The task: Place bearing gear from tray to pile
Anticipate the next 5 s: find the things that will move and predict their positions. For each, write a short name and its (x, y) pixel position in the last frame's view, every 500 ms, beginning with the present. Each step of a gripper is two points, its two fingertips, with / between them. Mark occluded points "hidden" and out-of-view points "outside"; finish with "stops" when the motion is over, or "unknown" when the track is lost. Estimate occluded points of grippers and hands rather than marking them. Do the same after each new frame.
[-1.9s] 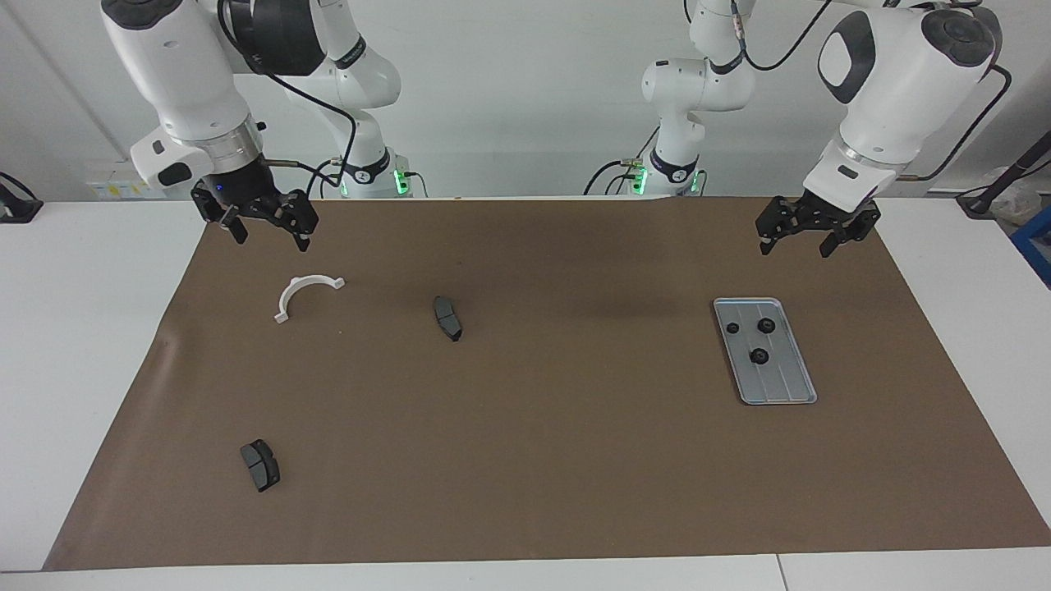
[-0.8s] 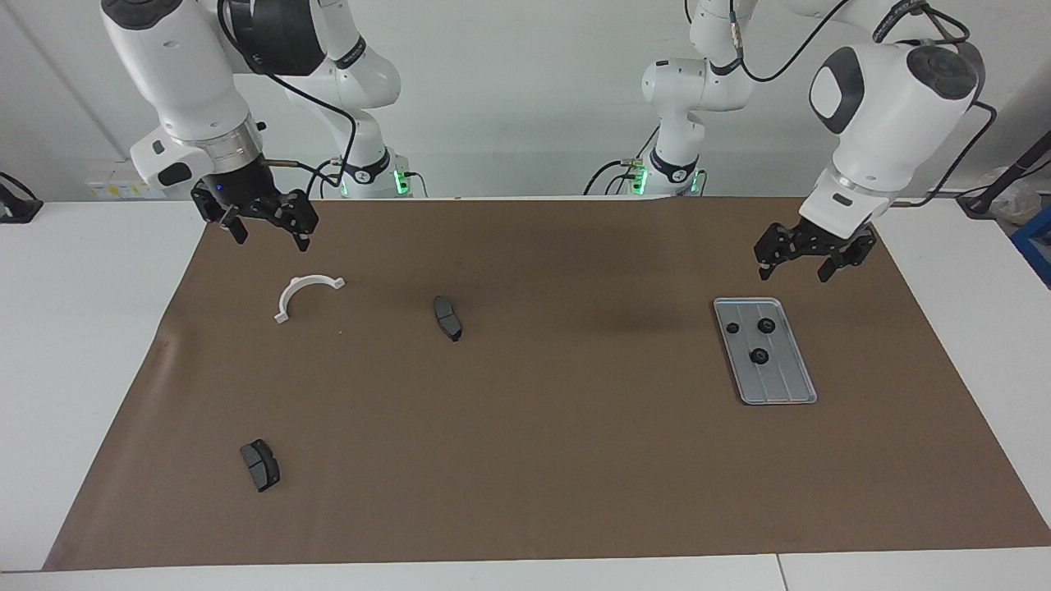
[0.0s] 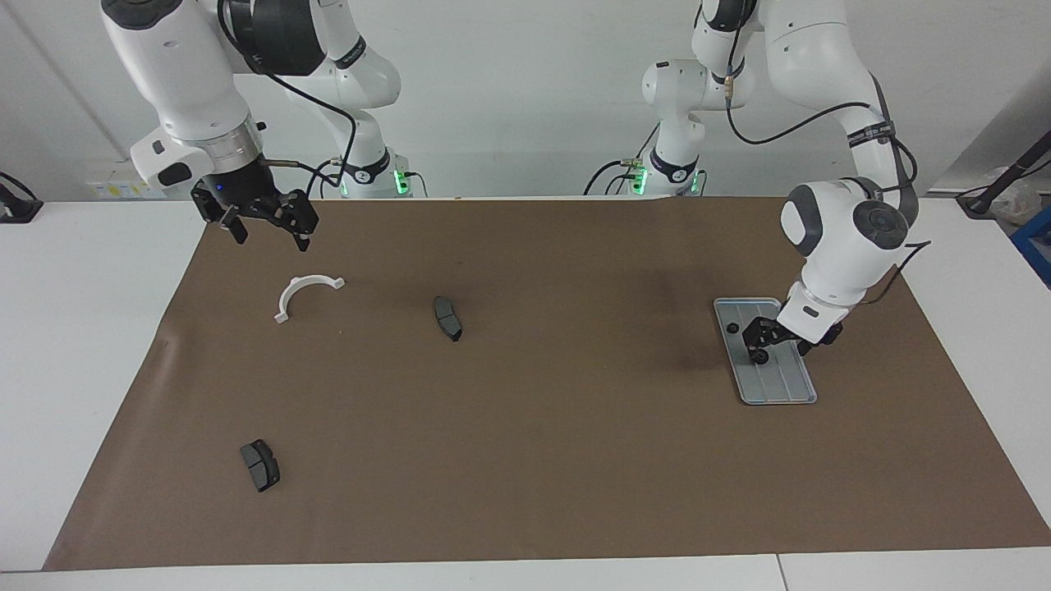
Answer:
black bearing gear: (759, 355) (759, 355) (759, 355) (758, 357) (697, 355) (585, 328) (521, 304) (488, 291) (485, 295) (487, 304) (488, 305)
robot's left gripper: (754, 353)/(801, 351) (750, 360)/(786, 357) (751, 359)/(774, 358) (754, 359)/(770, 357) (722, 363)/(739, 362) (569, 330)/(585, 327) (501, 305)/(517, 304) (476, 294)/(492, 294) (472, 298)/(492, 298) (479, 314)/(519, 312) (635, 359)/(677, 353)
robot's right gripper: (243, 239)/(301, 246) (243, 239)/(301, 246) (243, 239)/(301, 246) (243, 239)/(301, 246) (243, 239)/(301, 246) (243, 239)/(301, 246) (243, 239)/(301, 246) (244, 241)/(301, 248) (247, 242)/(304, 249) (257, 243)/(315, 249) (308, 255)/(364, 256)

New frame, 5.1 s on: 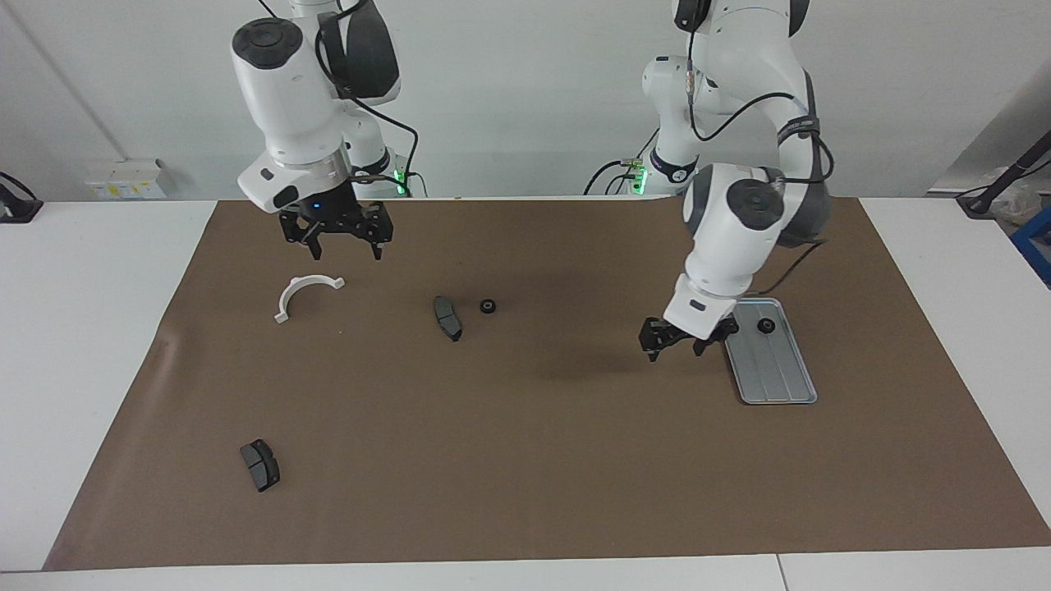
black bearing gear: (488, 305) (488, 305) (488, 305) (488, 305) (488, 305) (488, 305) (482, 307) (437, 323) (365, 341) (359, 339) (353, 340)
small black bearing gear: (732, 327) (732, 327) (732, 327) (732, 327) (732, 327) (732, 327) (733, 332) (723, 340) (613, 331) (535, 323) (519, 332)
robot's left gripper: (655, 358)/(697, 352) (740, 347)/(778, 348) (726, 330)/(758, 333) (726, 328)/(751, 330) (726, 328)/(748, 329) (730, 329)/(743, 329) (732, 332)/(743, 333) (728, 345)/(740, 346) (609, 331)/(620, 330) (528, 324)/(539, 322) (512, 333)/(523, 332)
robot's right gripper: (321, 256)/(377, 256) (417, 269)/(467, 266) (459, 294)/(504, 291) (464, 304)/(506, 300) (471, 310)/(505, 307) (476, 311)/(497, 309) (479, 311)/(495, 310) (426, 330)/(442, 330) (357, 345)/(374, 344) (351, 342)/(368, 341) (341, 342)/(364, 341)

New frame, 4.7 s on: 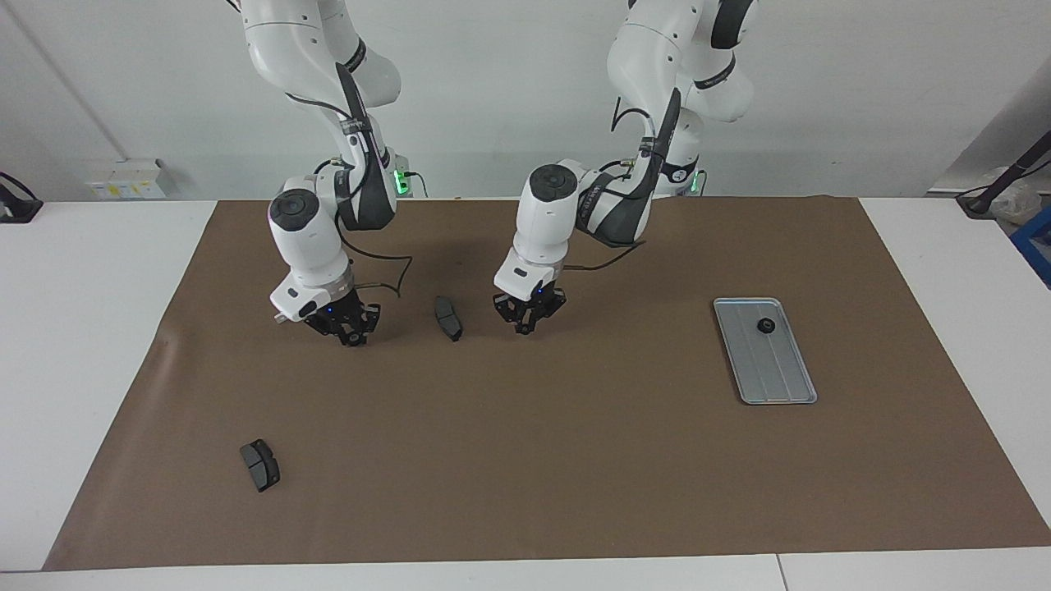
small black bearing gear: (522, 330) (517, 334) (514, 337) (514, 337) (514, 337) (514, 337) (514, 337) (513, 339) (480, 355) (409, 384) (367, 403)
black bearing gear: (765, 325) (765, 325) (765, 325) (765, 325) (765, 325) (765, 325) (765, 325) (765, 325) (761, 326) (754, 329) (694, 324)
robot's left gripper: (517, 331)/(528, 330) (503, 332)/(518, 330) (496, 333)/(534, 329) (606, 351)/(647, 343) (712, 346)/(754, 345) (742, 332)/(781, 333) (742, 324)/(777, 324) (747, 325)/(780, 324) (749, 327)/(775, 326) (753, 327)/(768, 327) (702, 336)/(718, 334)
robot's right gripper: (345, 342)/(361, 341) (334, 341)/(370, 339) (329, 343)/(374, 341) (376, 339)/(420, 336) (448, 343)/(486, 339) (492, 350)/(526, 348) (499, 344)/(527, 343) (506, 342)/(523, 342) (486, 356)/(497, 356) (397, 388)/(409, 387) (359, 410)/(371, 410)

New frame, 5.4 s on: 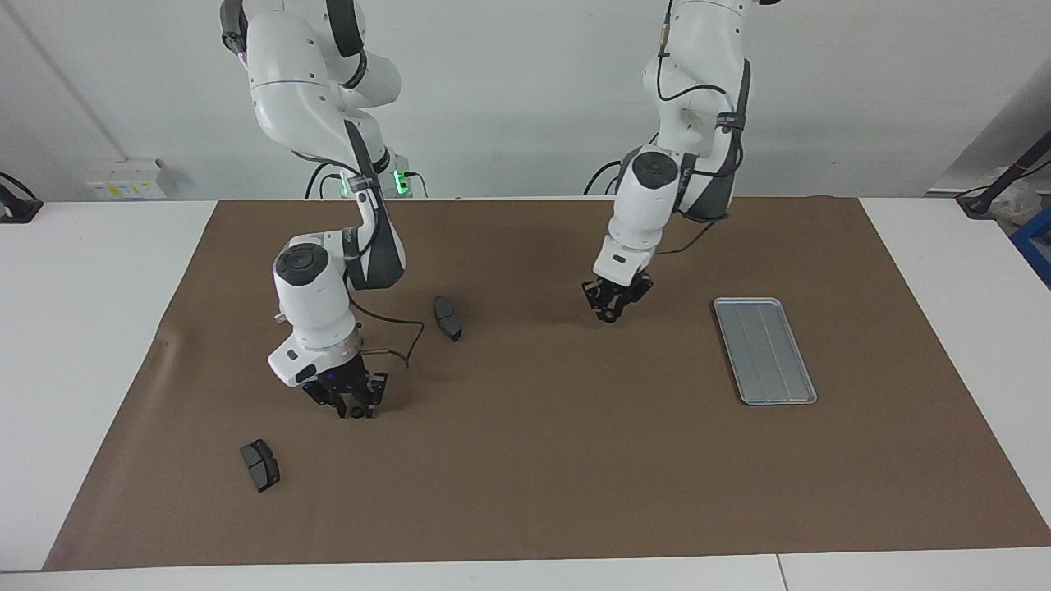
black bearing gear: (606, 315) (535, 319) (532, 332) (532, 332) (532, 332) (532, 332) (532, 332) (534, 332) (512, 339) (427, 349) (339, 364)
robot's left gripper: (596, 317)/(611, 314) (524, 324)/(539, 321) (517, 333)/(553, 326) (638, 324)/(679, 317) (781, 292)/(827, 294) (805, 230)/(860, 234) (788, 239)/(848, 244) (785, 240)/(844, 245) (783, 246)/(840, 249) (801, 244)/(857, 244) (828, 241)/(885, 241)
robot's right gripper: (342, 415)/(367, 415) (324, 402)/(374, 401) (319, 348)/(372, 348) (369, 325)/(420, 323) (461, 322)/(508, 321) (504, 328)/(548, 327) (518, 338)/(558, 336) (525, 341)/(549, 340) (517, 346)/(533, 346) (411, 357)/(429, 357) (325, 371)/(343, 371)

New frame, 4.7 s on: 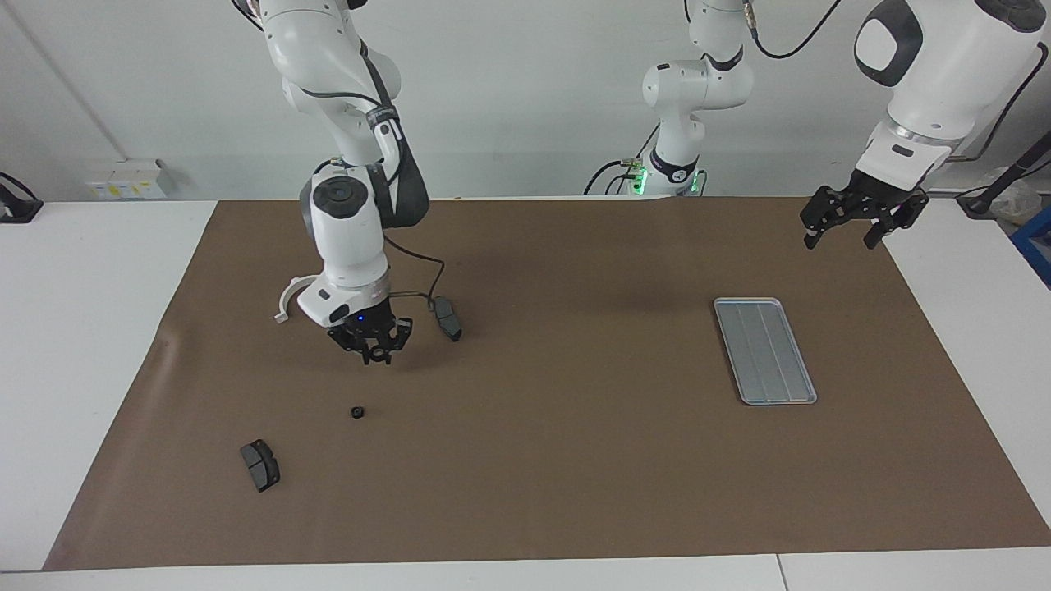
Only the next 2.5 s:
black bearing gear: (376, 353) (320, 370) stops
robot's left gripper: (813, 243)/(869, 243) (832, 241)/(889, 241) (801, 243)/(860, 247) (801, 243)/(860, 247) (808, 224)/(868, 228) (807, 216)/(867, 220)
robot's right gripper: (368, 362)/(386, 361) (307, 377)/(325, 377) (296, 378)/(326, 377) (268, 364)/(319, 365) (240, 300)/(297, 304) (223, 237)/(283, 242)

